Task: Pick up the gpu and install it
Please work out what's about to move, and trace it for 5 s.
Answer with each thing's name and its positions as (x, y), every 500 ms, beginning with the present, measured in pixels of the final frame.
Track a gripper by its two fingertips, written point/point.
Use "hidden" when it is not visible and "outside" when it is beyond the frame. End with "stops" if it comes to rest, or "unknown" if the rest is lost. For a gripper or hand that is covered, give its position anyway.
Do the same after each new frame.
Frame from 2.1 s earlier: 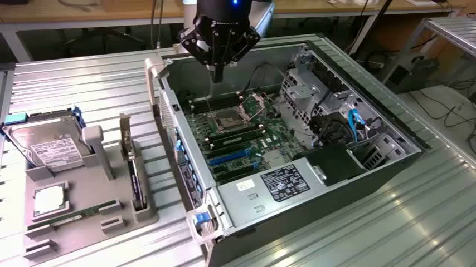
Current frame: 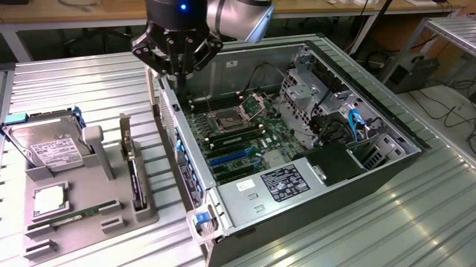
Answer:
gripper: (230, 83)/(230, 83) (213, 87)/(213, 87) (197, 93)/(197, 93) (188, 98)/(188, 98) (181, 106)/(180, 106) (175, 114)/(175, 114) (174, 116)/(174, 116) (174, 116)/(174, 116) (174, 116)/(174, 116) (181, 115)/(166, 116) (184, 117)/(164, 118)

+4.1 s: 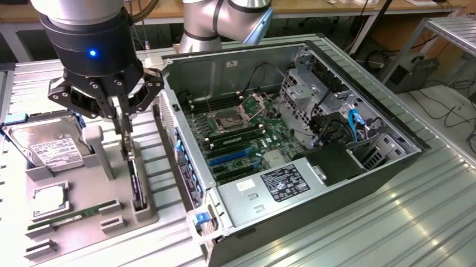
gripper: (174, 116)/(173, 116) (182, 115)/(166, 116) (183, 118)/(163, 119) (182, 124)/(162, 126) (181, 128)/(162, 130) (181, 132)/(162, 133) (181, 135)/(163, 137) (182, 139)/(163, 140) (182, 142)/(164, 144) (182, 145)/(164, 147) (182, 148)/(165, 150)

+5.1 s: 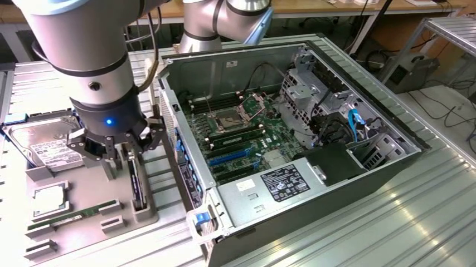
gripper: (182, 149)/(165, 151) (183, 151)/(165, 153) (183, 153)/(166, 154) (182, 156)/(165, 157) (181, 156)/(164, 158) (180, 157)/(164, 159) (178, 157)/(166, 159) stops

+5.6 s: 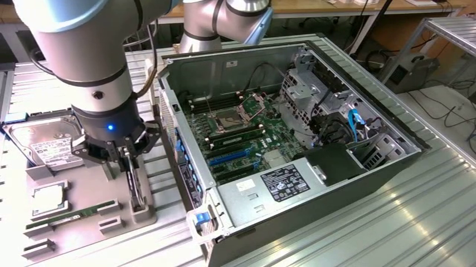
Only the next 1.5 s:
graphics card: (131, 168) (128, 161) (126, 155) (123, 148)
gripper: (176, 153)/(167, 154) (175, 146)/(166, 147) (174, 137)/(165, 139) (173, 128)/(164, 129)

